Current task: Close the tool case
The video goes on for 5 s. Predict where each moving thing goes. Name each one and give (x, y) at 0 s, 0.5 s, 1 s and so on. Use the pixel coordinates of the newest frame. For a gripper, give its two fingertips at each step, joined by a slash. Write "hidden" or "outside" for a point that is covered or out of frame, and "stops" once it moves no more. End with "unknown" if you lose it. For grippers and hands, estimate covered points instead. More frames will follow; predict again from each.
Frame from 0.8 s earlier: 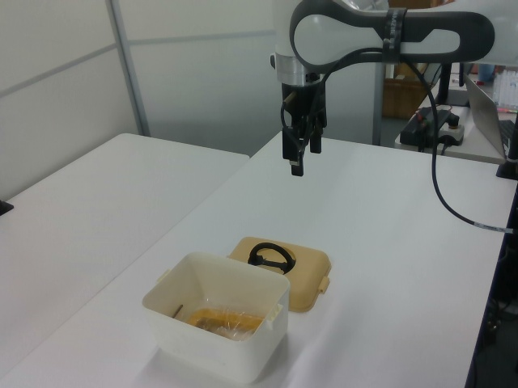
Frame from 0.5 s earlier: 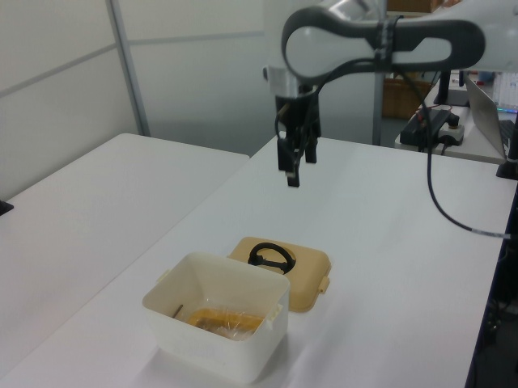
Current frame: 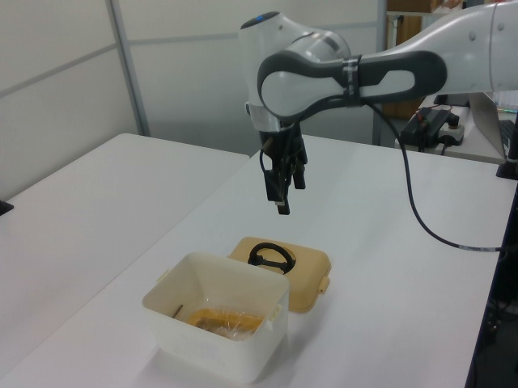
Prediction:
tan case lid with black handle: (277, 273) (277, 273) (277, 273) (277, 273) (277, 273) (276, 262) (282, 221) (264, 214) (237, 239) (224, 262) (222, 277)
gripper: (301, 189)/(286, 212) (295, 204)/(279, 228) (296, 222)/(282, 247) (293, 230)/(281, 253) (282, 246)/(278, 254) (280, 248)/(279, 251) (293, 195)/(292, 198) (278, 191)/(275, 193) (244, 215)/(241, 218) (233, 233)/(230, 236) (230, 248)/(227, 250)

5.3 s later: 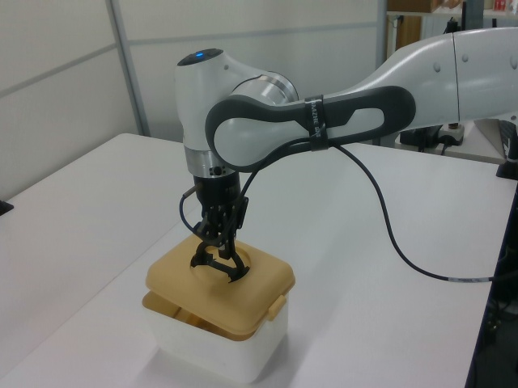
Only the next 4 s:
gripper: (229, 254)/(225, 257) (228, 264)/(225, 267) (234, 256)/(218, 273) (264, 194)/(237, 219) (315, 141)/(293, 162) (317, 154)/(295, 176) (312, 154)/(290, 175) stops

